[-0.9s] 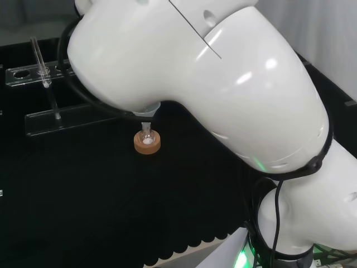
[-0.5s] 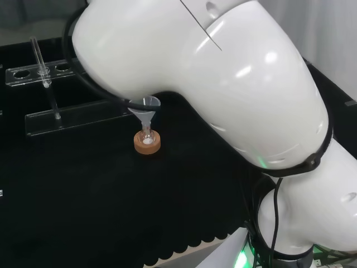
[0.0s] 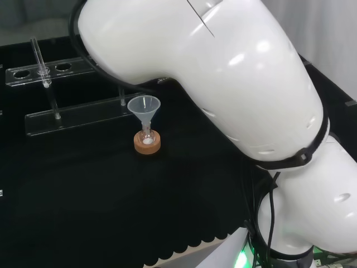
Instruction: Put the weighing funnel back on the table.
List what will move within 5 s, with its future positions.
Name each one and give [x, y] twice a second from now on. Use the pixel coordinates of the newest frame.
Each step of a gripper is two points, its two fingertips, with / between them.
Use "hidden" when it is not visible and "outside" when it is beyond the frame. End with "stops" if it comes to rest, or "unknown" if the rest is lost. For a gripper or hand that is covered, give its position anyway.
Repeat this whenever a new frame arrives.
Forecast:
glass weighing funnel: [175, 76] [178, 82] [183, 86] [188, 92] [189, 100] [189, 103] [188, 104] [187, 105] hidden hidden hidden
robot gripper: [182, 80]/[180, 71] [185, 85]/[182, 76] [190, 89]/[188, 80] [194, 95]/[192, 86] [196, 103]/[193, 94] [196, 106]/[194, 97] [195, 108]/[193, 98] [194, 109]/[192, 99] [195, 110]/[192, 96] [198, 109]/[194, 91] [208, 102]/[203, 84]

